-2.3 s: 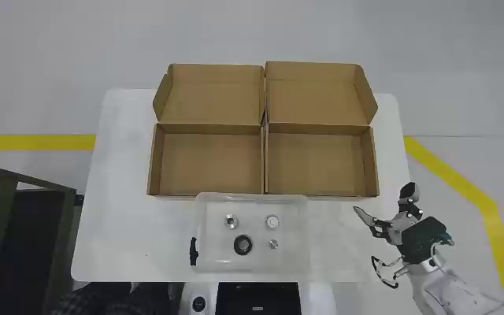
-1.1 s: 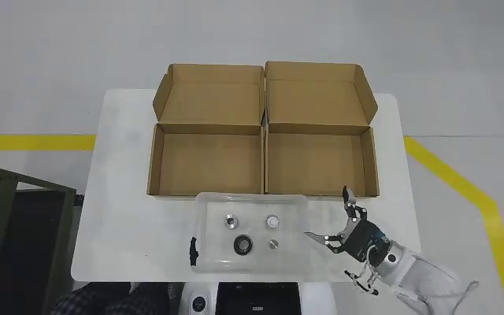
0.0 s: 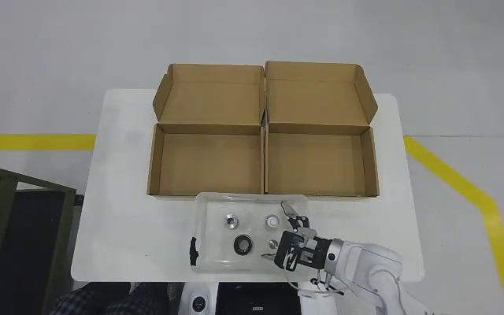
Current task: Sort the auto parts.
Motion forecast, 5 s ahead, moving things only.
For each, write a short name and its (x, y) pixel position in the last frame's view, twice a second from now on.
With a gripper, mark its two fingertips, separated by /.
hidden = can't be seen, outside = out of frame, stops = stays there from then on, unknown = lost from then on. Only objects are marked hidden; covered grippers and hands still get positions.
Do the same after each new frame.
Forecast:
small white bottle: (272, 222) (272, 222) (272, 222) (273, 220) (274, 217) (281, 207) (291, 193) (296, 183) (298, 165) (293, 150) (289, 146)
robot gripper: (261, 256)/(282, 202) (261, 245)/(274, 206) (261, 233)/(267, 209) (264, 229)/(270, 207) (267, 226)/(274, 205) (274, 215)/(282, 193) (284, 200)/(292, 179) (288, 189)/(298, 169) (289, 170)/(302, 151) (284, 154)/(298, 137) (279, 149)/(293, 133)

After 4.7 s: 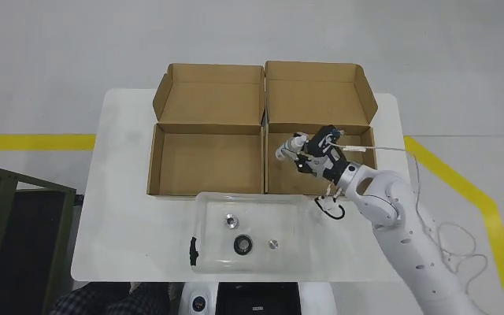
robot gripper: (281, 150)/(295, 134) (278, 147)/(291, 133) (275, 152)/(297, 129) (274, 172)/(308, 132) (267, 212)/(298, 160) (263, 246)/(284, 191) (267, 258)/(279, 205) (267, 259)/(275, 216) (266, 256)/(269, 227) (264, 252)/(266, 236) (264, 246)/(264, 234)

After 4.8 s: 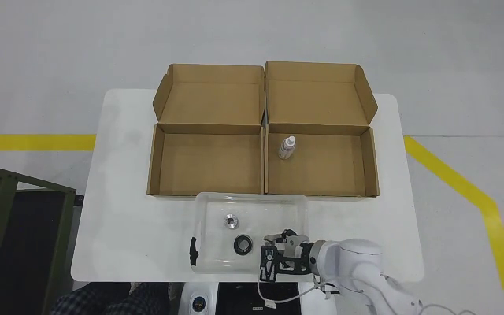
small brass and silver part: (273, 244) (270, 235) (275, 222) (281, 196) (293, 167) (302, 158) hidden hidden hidden (311, 176) (311, 176)
robot gripper: (264, 249)/(264, 238) (265, 241)/(265, 228) (272, 227)/(276, 213) (279, 200)/(284, 188) (287, 171)/(294, 159) (295, 160)/(302, 149) (293, 166)/(305, 149) (289, 177)/(305, 150) (284, 187)/(306, 152) (259, 221)/(277, 180) (244, 246)/(254, 205)

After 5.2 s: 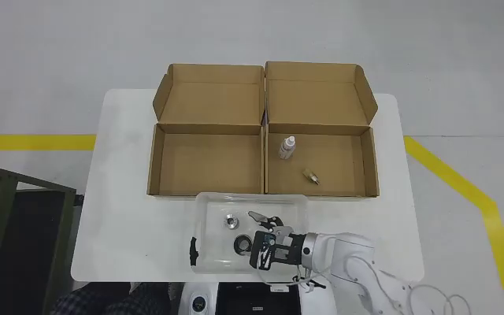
black cylindrical bushing: (243, 245) (243, 245) (243, 245) (243, 243) (242, 240) (253, 227) (265, 213) (268, 208) (264, 193) (253, 174) (242, 158)
robot gripper: (243, 252)/(248, 212) (240, 257)/(244, 219) (237, 258)/(240, 224) (235, 254)/(237, 230) (235, 252)/(238, 228) (246, 239)/(251, 212) (256, 227)/(265, 197) (259, 221)/(269, 190) (253, 205)/(266, 177) (243, 185)/(256, 160) (233, 168)/(245, 145)

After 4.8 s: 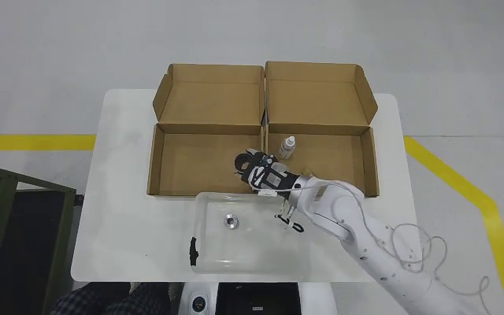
black cylindrical bushing: (245, 163) (237, 150) (238, 149) (239, 149) hidden (243, 150) stops
robot gripper: (235, 173)/(247, 150) (229, 159)/(241, 139) (230, 156)/(243, 137) (229, 156)/(244, 137) (224, 163)/(243, 132) (215, 187)/(234, 146) (218, 235)/(235, 180) (220, 247)/(232, 198) (222, 240)/(231, 202) (223, 234)/(229, 206) (222, 232)/(226, 210)

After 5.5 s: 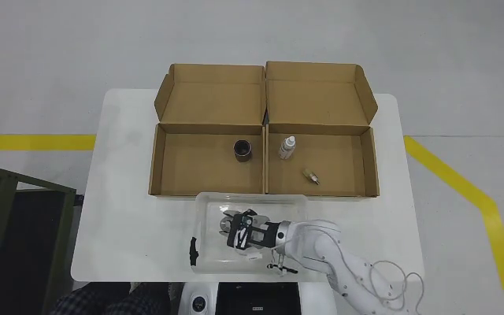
silver metal bushing: (228, 224) (242, 210) (258, 190) (262, 178) (254, 173) (245, 169) (239, 169) (235, 169) hidden hidden hidden
robot gripper: (219, 232)/(223, 213) (233, 219)/(241, 197) (246, 200)/(259, 177) (251, 186)/(266, 164) (243, 180)/(257, 160) (234, 177)/(246, 158) (230, 176)/(242, 158) (227, 176)/(239, 159) (225, 177)/(238, 159) (223, 179)/(239, 157) (221, 182)/(242, 154)

